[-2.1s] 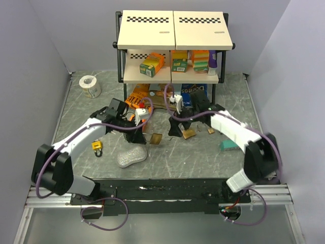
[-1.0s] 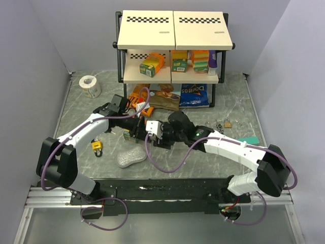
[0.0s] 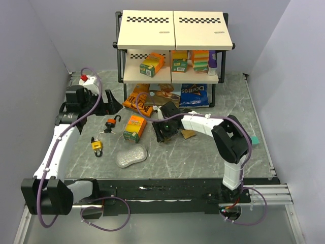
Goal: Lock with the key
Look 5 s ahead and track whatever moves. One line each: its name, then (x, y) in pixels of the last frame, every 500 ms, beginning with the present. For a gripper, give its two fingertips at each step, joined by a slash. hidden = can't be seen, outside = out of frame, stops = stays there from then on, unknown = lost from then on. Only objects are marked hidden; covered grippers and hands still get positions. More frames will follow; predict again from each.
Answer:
orange padlock: (113, 121) (113, 121) (113, 121) (113, 121) hidden (116, 92) (118, 91) (119, 91) (124, 94) (158, 116) (161, 135)
black-headed keys: (107, 131) (107, 131) (107, 131) (107, 130) (111, 124) (117, 108) hidden hidden hidden hidden hidden
robot's left gripper: (107, 106)/(122, 106) (99, 113)/(114, 112) (100, 120)/(114, 120) (107, 123)/(117, 124) (109, 118)/(116, 117) (116, 99)/(120, 94) (118, 98)/(120, 91) (118, 97)/(120, 90) (118, 97)/(123, 84) (127, 105)/(133, 116) (151, 130)/(150, 142)
robot's right gripper: (158, 141)/(166, 137) (155, 138)/(167, 134) (153, 135)/(166, 129) (156, 129)/(168, 120) (157, 126)/(168, 114) (133, 110)/(144, 97) (116, 104)/(129, 93) (114, 97)/(120, 93) (120, 98)/(124, 95) (160, 123)/(161, 118) (166, 141)/(166, 135)

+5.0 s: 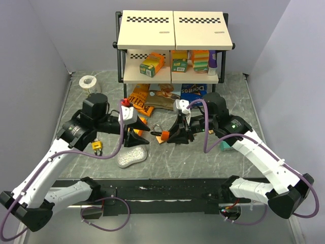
orange padlock: (161, 135) (161, 138) (162, 139) (162, 140) (162, 141) (161, 144) (158, 135) (159, 137) (158, 135) (157, 132) (164, 139)
black-headed keys: hidden (179, 147) (179, 147) hidden (174, 148) (175, 151) (170, 136) (172, 141) (177, 144) (199, 150) (203, 155)
robot's left gripper: (150, 130)/(149, 142) (155, 134)/(155, 143) (156, 139)/(156, 141) (156, 142)/(156, 143) (158, 144)/(158, 145) (158, 146)/(158, 147) (152, 136)/(153, 137) (154, 139)/(153, 140) (151, 135)/(151, 136) (152, 133)/(152, 134) (159, 147)/(159, 148)
robot's right gripper: (166, 141)/(166, 135) (166, 143)/(166, 138) (167, 143)/(166, 138) (166, 145)/(165, 139) (164, 146)/(163, 140) (162, 150)/(161, 144) (174, 147)/(173, 133) (170, 140)/(170, 136) (180, 141)/(180, 141) (200, 150)/(200, 149) (204, 154)/(206, 149)

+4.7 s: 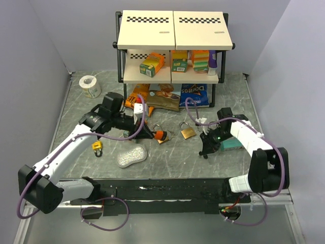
orange padlock: (159, 135) (167, 141) (174, 146) (176, 146) (176, 145) hidden (188, 154) stops
robot's left gripper: (153, 136)/(153, 137) (160, 147)/(160, 147) (170, 148)/(170, 148) (174, 148)/(174, 148) (163, 134)/(169, 138) (122, 112)/(137, 118) (112, 122)/(127, 129) (88, 134)/(104, 138) (88, 143)/(102, 143) (92, 145)/(104, 146) (95, 142)/(103, 143)
robot's right gripper: (203, 154)/(203, 153) (203, 154)/(208, 145) (186, 155)/(189, 136) (175, 153)/(177, 138) (177, 150)/(180, 141) (181, 152)/(188, 148) (184, 155)/(192, 154) (183, 156)/(193, 155) (179, 154)/(195, 153) (179, 147)/(194, 145) (173, 142)/(185, 133)

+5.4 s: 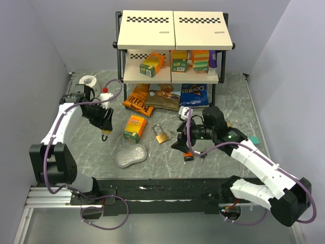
yellow padlock: (106, 133) (136, 147) (148, 161) (154, 157) (159, 148) (164, 139) (165, 136) (165, 136) (165, 136) (163, 136) (155, 141)
small silver keys: hidden hidden hidden hidden hidden hidden (177, 143) (176, 143) (176, 143) (175, 143) (165, 147)
robot's left gripper: (106, 126)/(112, 129) (141, 138)/(142, 146) (158, 153)/(156, 161) (158, 155)/(156, 163) (157, 147)/(154, 160) (139, 123)/(143, 139) (155, 134)/(156, 146) (157, 140)/(157, 141) (161, 141)/(161, 142) (161, 142)/(161, 142) (149, 145)/(149, 145)
robot's right gripper: (171, 146)/(177, 130) (166, 148)/(163, 127) (162, 162)/(154, 147) (156, 165)/(150, 156) (155, 161)/(151, 155) (168, 140)/(169, 134) (168, 136)/(168, 132) (168, 137)/(168, 132) (166, 137)/(167, 132) (164, 136)/(165, 131) (176, 137)/(177, 126)

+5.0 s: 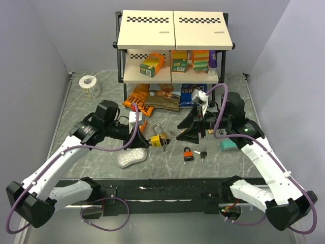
yellow padlock: (154, 141) (156, 145) (157, 147) (149, 144) (143, 145) (142, 145) (142, 146) (146, 149) (152, 157) (155, 161) (155, 162)
small silver keys: (165, 147) (166, 151) (166, 153) (176, 147) (174, 157) (172, 158) stops
robot's left gripper: (149, 145)/(149, 145) (151, 148)/(151, 148) (152, 150)/(152, 150) (143, 147)/(143, 147) (137, 147)/(137, 147) (136, 148)/(136, 148) (136, 150)/(136, 150) (140, 152)/(140, 152) (147, 160)/(147, 161) (149, 162)/(149, 162) (149, 163)/(149, 164)
robot's right gripper: (176, 137)/(177, 127) (170, 146)/(170, 140) (166, 148)/(166, 146) (175, 140)/(175, 140) (178, 157)/(178, 157) (169, 154)/(169, 154) (168, 155)/(170, 152) (170, 153)/(169, 138) (168, 167)/(161, 146) (166, 168)/(159, 151) (168, 169)/(159, 151)

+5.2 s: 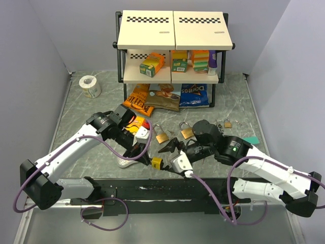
yellow padlock: (155, 163) (156, 163) (156, 162) (157, 155) (158, 148) (158, 144) hidden hidden hidden hidden (156, 157)
robot's left gripper: (149, 163)/(149, 164) (150, 164)/(149, 164) (149, 165)/(149, 165) (149, 166)/(149, 166) (149, 151)/(149, 151) (154, 148)/(154, 149) (154, 149)/(154, 149) (136, 129)/(141, 132) (117, 111)/(127, 111) (114, 111)/(124, 109) (111, 111)/(122, 109)
robot's right gripper: (167, 170)/(158, 153) (164, 168)/(157, 157) (161, 168)/(156, 160) (162, 168)/(157, 161) (172, 163)/(169, 142) (163, 155)/(162, 138) (160, 150)/(159, 139) (157, 152)/(160, 142) (151, 156)/(159, 153) (152, 157)/(161, 156) (149, 159)/(162, 158)

